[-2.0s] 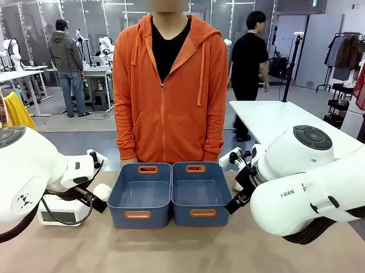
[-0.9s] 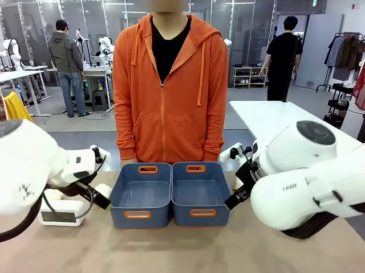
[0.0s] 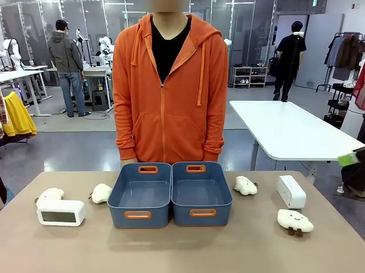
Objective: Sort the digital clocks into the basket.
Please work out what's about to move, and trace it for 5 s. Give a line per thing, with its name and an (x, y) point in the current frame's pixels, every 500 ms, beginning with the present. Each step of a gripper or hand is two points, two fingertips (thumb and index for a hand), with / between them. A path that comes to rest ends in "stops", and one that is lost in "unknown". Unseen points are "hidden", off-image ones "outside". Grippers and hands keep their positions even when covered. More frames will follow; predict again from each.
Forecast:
white cloud plush toy: (101, 193) (101, 193) (102, 193) (112, 177) (153, 179) (194, 181) (201, 185) (199, 189) stops
hand on the left: (135, 172)/(130, 176) (124, 160)/(123, 164) (113, 185)/(106, 197) (121, 171)/(115, 179) (158, 174)/(152, 184) (196, 178)/(189, 188) (182, 177)/(176, 185) (155, 174)/(150, 181) (139, 173)/(134, 179) (149, 170)/(144, 175) (164, 163)/(159, 168)
hand on the right: (204, 172)/(208, 178) (205, 172)/(209, 178) (206, 172)/(210, 178) (209, 172)/(213, 178) (217, 170)/(221, 175) (225, 168)/(229, 172) (224, 165)/(228, 169) (221, 161)/(224, 165) (220, 160)/(223, 164) (222, 165)/(226, 169) (220, 161)/(223, 165)
robot's right gripper: (354, 156)/(339, 161) outside/(352, 158) outside/(351, 157) outside/(351, 157) outside/(351, 157) outside/(351, 157) (362, 158)/(344, 161) (325, 167)/(299, 169) (321, 176)/(294, 177) (312, 186)/(287, 188) (304, 198)/(282, 199)

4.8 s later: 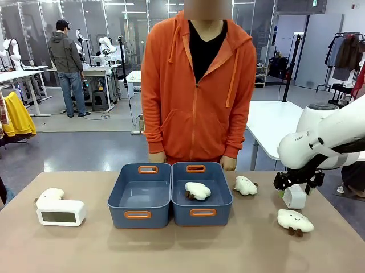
white digital clock: (291, 192) (291, 192) (293, 192) (311, 173) (329, 163) (345, 161) (335, 152) (278, 149) (176, 165) (140, 175) (144, 188)
white cloud plush toy: (246, 185) (246, 185) (246, 187) (242, 164) (217, 177) (193, 198) (188, 201) stops
hand on the left: (164, 164)/(159, 169) (164, 161)/(159, 165) (155, 162)/(151, 167) (151, 162)/(148, 169) (149, 162)/(146, 168) (152, 161)/(149, 167) (159, 164)/(155, 170) (156, 169)/(151, 175) (145, 171)/(140, 177) (153, 169)/(148, 175) (160, 165)/(155, 171)
hand on the right: (221, 167)/(225, 171) (218, 153)/(220, 158) (233, 187)/(242, 195) (232, 157)/(244, 165) (212, 164)/(222, 175) (197, 169)/(202, 182) (214, 162)/(216, 171) (226, 156)/(228, 161) (218, 153)/(221, 159) (221, 163)/(223, 167) (223, 167)/(227, 171)
robot's right gripper: (306, 194)/(281, 195) (294, 202)/(293, 202) (297, 202)/(293, 202) (312, 185)/(299, 186) (343, 170)/(332, 173) (357, 173)/(346, 176) (363, 168)/(352, 170) (297, 153)/(291, 161) (200, 171)/(193, 183) (155, 177)/(149, 188) (155, 186)/(149, 194)

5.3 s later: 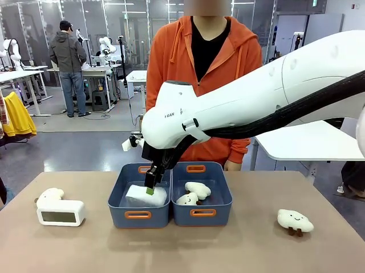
white cloud plush toy: (50, 197) (50, 197) (50, 197) (50, 197) (50, 197) (50, 197) (54, 196) (80, 189) (119, 166) (159, 156) (183, 175)
hand on the left: (164, 162)/(159, 168) (158, 163)/(154, 168) (144, 164)/(140, 170) (125, 167)/(120, 171) (123, 167)/(117, 171) (93, 166)/(88, 174) (67, 189)/(43, 197) (90, 187)/(79, 195) (126, 162)/(117, 173) (162, 143)/(152, 157) (177, 145)/(170, 155)
hand on the right: (225, 169)/(229, 173) (225, 170)/(229, 175) (210, 172)/(214, 178) (197, 171)/(201, 177) (193, 170)/(197, 176) (193, 170)/(197, 176) (196, 166)/(200, 172) (200, 165)/(204, 171) (208, 165)/(212, 171) (216, 164)/(220, 170) (218, 163)/(221, 169)
robot's left gripper: outside outside outside outside outside outside outside outside outside outside/(7, 172) outside/(12, 174)
robot's right gripper: (159, 181)/(149, 194) (163, 173)/(151, 186) (160, 177)/(148, 190) (160, 176)/(148, 189) (197, 157)/(187, 167) (257, 158)/(250, 159) (310, 165)/(320, 145) (322, 170)/(335, 149) stops

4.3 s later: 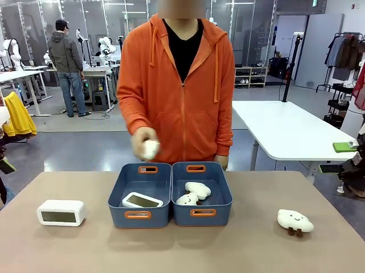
white digital clock: (61, 213) (61, 213) (61, 213) (61, 213) (61, 213) (61, 214) (59, 213) (78, 164) (134, 171) (141, 184) (155, 184)
white cloud plush toy: (149, 149) (173, 167) (198, 186) (208, 193) stops
white cloud plush toy: (295, 222) (295, 222) (295, 222) (295, 222) (295, 222) (295, 222) (295, 222) (295, 222) (292, 220) (265, 189) (216, 173)
hand on the left: (156, 142)/(145, 158) (171, 144)/(163, 156) (186, 146)/(181, 153) (159, 161)/(154, 167) (130, 175)/(125, 180) (143, 168)/(139, 173) (149, 162)/(145, 168) (151, 159)/(148, 162) (157, 158)/(153, 161) (152, 158)/(148, 162) (142, 160)/(138, 164)
hand on the right: (215, 165)/(220, 171) (217, 164)/(221, 169) (219, 163)/(222, 168) (220, 163)/(223, 168) (226, 164)/(229, 170) (248, 159)/(252, 163) (263, 171)/(276, 181) (278, 199)/(309, 214) (274, 215)/(291, 229) (255, 180)/(265, 197) (207, 164)/(212, 177)
robot's left gripper: outside/(11, 173) outside/(5, 171) (15, 209)/(39, 185) (39, 213)/(56, 192) (50, 216)/(63, 196) (58, 226)/(62, 220) (57, 221)/(57, 220) (74, 181)/(76, 172) (132, 184)/(129, 176) (142, 192)/(134, 181) (139, 186)/(129, 175)

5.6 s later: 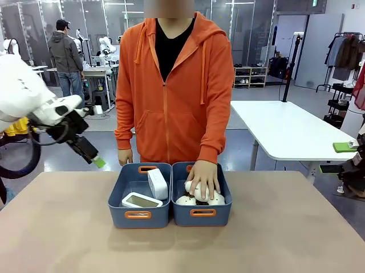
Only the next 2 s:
hand on the left: (132, 162)/(127, 166) (123, 169)/(118, 173) (121, 177)/(116, 182) (130, 174)/(125, 179) (151, 165)/(147, 171)
hand on the right: (188, 180)/(192, 195) (205, 143)/(221, 151) (230, 151)/(233, 160) (219, 161)/(222, 167) (221, 171)/(225, 176)
robot's left gripper: (103, 167)/(94, 162) (40, 159)/(43, 149) (4, 159)/(13, 142) stops

